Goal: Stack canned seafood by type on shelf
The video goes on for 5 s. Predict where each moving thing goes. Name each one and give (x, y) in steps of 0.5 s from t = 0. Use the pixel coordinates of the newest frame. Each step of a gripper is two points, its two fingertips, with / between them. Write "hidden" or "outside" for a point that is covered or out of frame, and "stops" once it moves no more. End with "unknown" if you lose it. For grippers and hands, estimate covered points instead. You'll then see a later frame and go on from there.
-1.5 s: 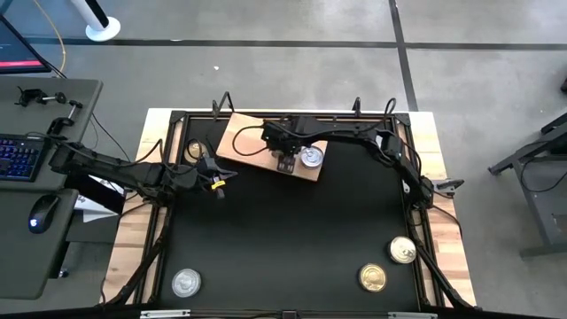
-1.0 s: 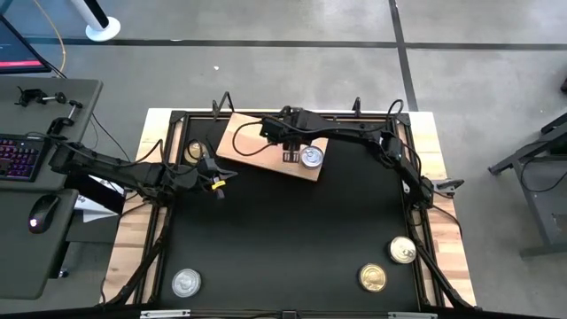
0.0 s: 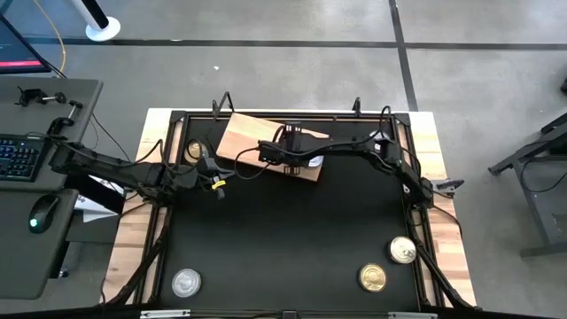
gold can: (372, 277) (372, 277) (372, 277) (372, 277) (372, 277) (368, 277) (360, 277) (353, 277) (311, 253) (285, 228) (286, 228)
left gripper: (228, 182)/(237, 173) (228, 182)/(237, 173) (228, 182)/(237, 173) (228, 182)/(237, 172) (228, 183)/(237, 173) (236, 190)/(243, 181) (250, 201)/(251, 191) (265, 213)/(260, 201) (272, 216)/(265, 206) (278, 218)/(271, 212) (281, 223)/(273, 215)
right gripper: (286, 159)/(288, 137) (285, 160)/(288, 139) (285, 162)/(287, 140) (287, 164)/(290, 140) (291, 175)/(294, 151) (304, 203)/(306, 180) (323, 238)/(325, 215) (341, 273)/(344, 251) (310, 263)/(314, 243) (283, 239)/(289, 217) (284, 239)/(291, 217)

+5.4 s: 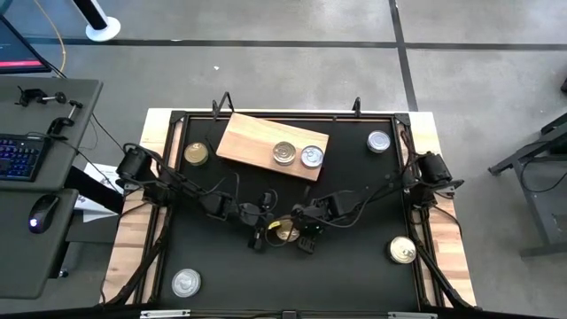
gold can: (287, 229) (276, 223) (276, 214) (277, 214) hidden hidden (256, 146) (248, 139) (254, 142) (256, 141) (259, 140)
left gripper: (282, 223)/(274, 215) (280, 228)/(276, 214) (274, 222)/(271, 210) (249, 211)/(247, 201) (250, 202)/(244, 193) (247, 190)/(239, 180) (221, 175)/(231, 176) (211, 175)/(231, 176) (219, 180)/(235, 177) (225, 183)/(237, 178) (225, 181)/(235, 172)
right gripper: (283, 239)/(291, 218) (276, 234)/(280, 213) (274, 224)/(281, 205) (274, 222)/(283, 205) (275, 224)/(283, 205) (276, 223)/(283, 205) (253, 154)/(258, 136) (249, 136)/(253, 145) (252, 133)/(258, 147) (254, 131)/(260, 145) (256, 129)/(264, 141)

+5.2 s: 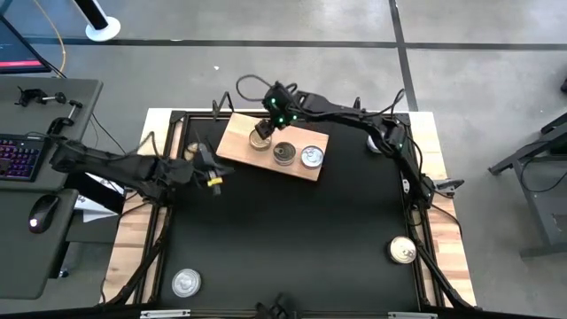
gold can: (196, 154) (196, 154) (198, 154) (200, 157) (203, 161) (227, 180) (256, 201) (283, 214) stops
left gripper: (225, 180)/(234, 170) (205, 167)/(208, 149) (199, 166)/(200, 144) (202, 169)/(203, 147) (205, 172)/(206, 150) (228, 192)/(230, 169) (258, 213)/(258, 191) (291, 222)/(283, 204) (283, 211)/(281, 219) stops
right gripper: (257, 128)/(265, 139) (291, 125)/(301, 136) (315, 119)/(322, 130) (315, 122)/(322, 133) (314, 124)/(321, 137) (314, 148)/(322, 157) (316, 181)/(325, 183) (324, 227)/(329, 210) (299, 222)/(304, 206) (290, 225)/(296, 205) (287, 226)/(294, 205)

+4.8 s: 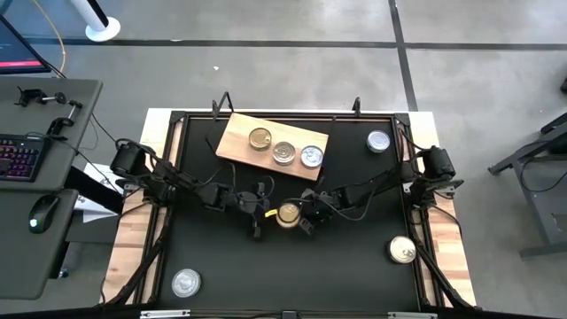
gold can: (288, 215) (283, 216) (281, 214) (282, 208) (284, 207) (288, 209) (289, 210) (284, 206) (261, 177) (251, 131) (250, 132)
left gripper: (281, 211)/(283, 219) (281, 212)/(281, 219) (281, 212)/(280, 218) (281, 213)/(278, 204) (283, 220)/(275, 200) (281, 215)/(270, 200) (257, 207)/(258, 201) (238, 198)/(249, 201) (228, 190)/(239, 193) stops
right gripper: (288, 226)/(295, 205) (286, 226)/(292, 206) (283, 223)/(288, 203) (283, 219)/(287, 198) (282, 217)/(289, 198) (285, 218)/(292, 200) (285, 219)/(292, 201) (280, 214)/(287, 196) (259, 186)/(265, 168) (251, 139)/(257, 126) (251, 130)/(255, 134)

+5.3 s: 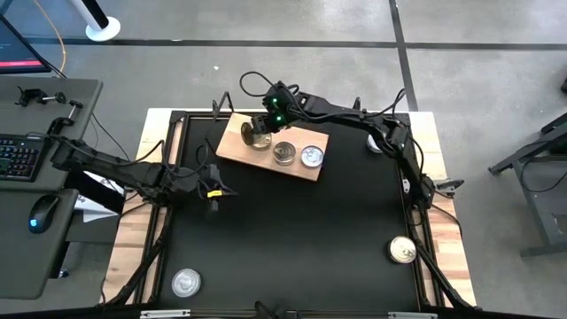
silver can: (186, 283) (186, 283) (186, 283) (186, 283) (186, 283) (186, 283) (186, 283) (221, 270) (274, 251) (280, 242) (279, 242)
left gripper: (225, 192)/(238, 194) (224, 191)/(239, 192) (224, 191)/(239, 191) (224, 191)/(240, 191) (220, 198)/(235, 196) (199, 243)/(209, 225) (185, 281)/(198, 262) (221, 279)/(228, 261) (283, 259)/(277, 241) (283, 253)/(280, 232) (276, 248)/(279, 236)
right gripper: (251, 124)/(253, 139) (253, 123)/(257, 138) (256, 124)/(260, 139) (257, 125)/(261, 141) (262, 130)/(267, 145) (287, 162)/(293, 171) (310, 218)/(314, 203) (329, 239)/(331, 217) (346, 243)/(347, 222) (311, 248)/(314, 227) (288, 250)/(294, 230)

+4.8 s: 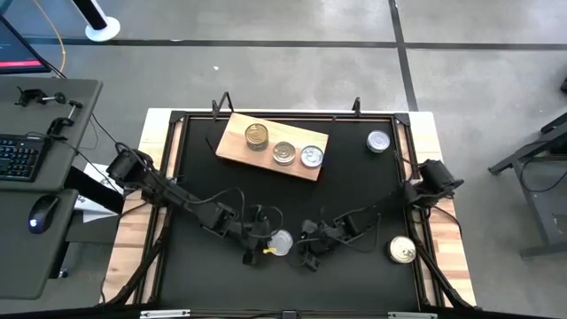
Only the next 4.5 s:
silver can: (280, 242) (278, 241) (276, 240) (272, 241) (267, 239) (265, 236) stops
left gripper: (277, 249)/(279, 236) (274, 245)/(278, 236) (271, 248)/(275, 234) (273, 245)/(272, 235) (271, 245)/(268, 233) (270, 245)/(268, 229) (257, 245)/(256, 230) (237, 250)/(240, 234) (226, 254)/(235, 241) (226, 253)/(235, 237)
right gripper: (291, 250)/(298, 229) (281, 251)/(288, 230) (277, 251)/(283, 230) (272, 251)/(276, 230) (268, 249)/(271, 229) (265, 247)/(269, 226) (266, 244)/(268, 225) (270, 243)/(265, 226) stops

